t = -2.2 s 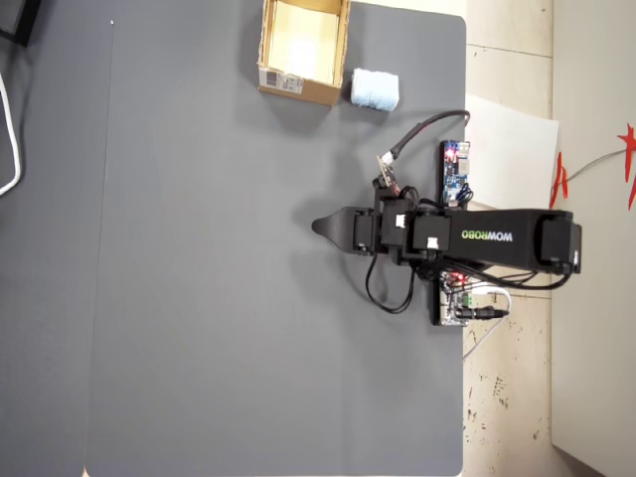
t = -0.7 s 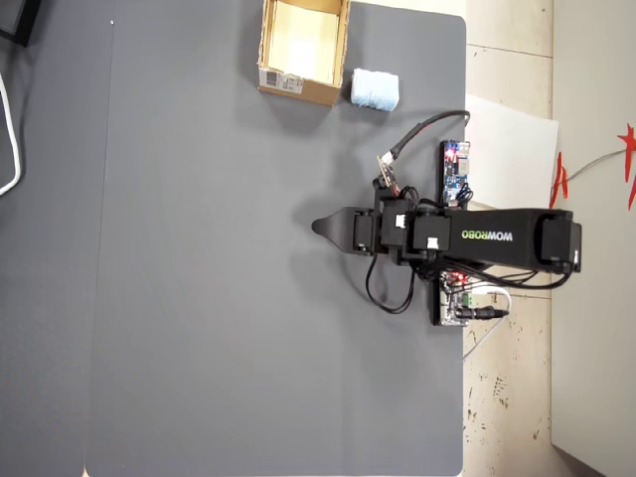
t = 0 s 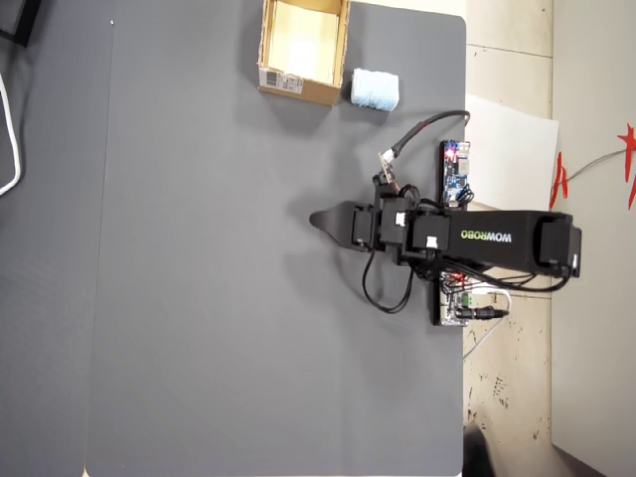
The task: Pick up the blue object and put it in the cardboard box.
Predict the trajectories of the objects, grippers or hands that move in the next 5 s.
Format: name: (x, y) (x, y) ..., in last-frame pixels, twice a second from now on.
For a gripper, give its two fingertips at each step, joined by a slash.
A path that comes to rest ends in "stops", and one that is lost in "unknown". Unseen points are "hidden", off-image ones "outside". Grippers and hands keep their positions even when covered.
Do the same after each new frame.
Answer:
light blue spool of string: (375, 89) (375, 89) (375, 89) (375, 89) (375, 89) (375, 88) (377, 82) (375, 76) (373, 70) (374, 71) (375, 76)
black robot gripper: (309, 219)/(314, 222) (321, 167)/(329, 194) (332, 109)/(333, 149) (369, 83)/(368, 132) (375, 74)/(376, 121) (366, 63)/(369, 108) (369, 63)/(370, 99) (369, 53)/(371, 93) (370, 43)/(371, 86) (370, 43)/(371, 86) (370, 50)/(371, 91)

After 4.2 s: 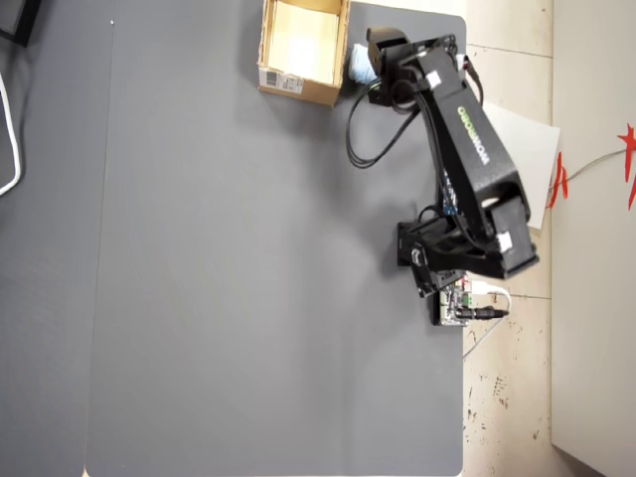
light blue spool of string: (373, 68) (374, 73) (376, 78) (377, 82) (376, 80) (374, 58) (339, 38) (304, 45) (319, 40) (317, 44) (317, 45)
black robot gripper: (370, 39)/(372, 83) (370, 46)/(371, 88) (370, 53)/(371, 93) (370, 60)/(370, 95) (369, 63)/(369, 94) (366, 40)/(364, 76) (327, 22)/(330, 62) (318, 27)/(319, 66) (306, 57)/(311, 86) (302, 158)/(309, 173) (306, 201)/(312, 207)

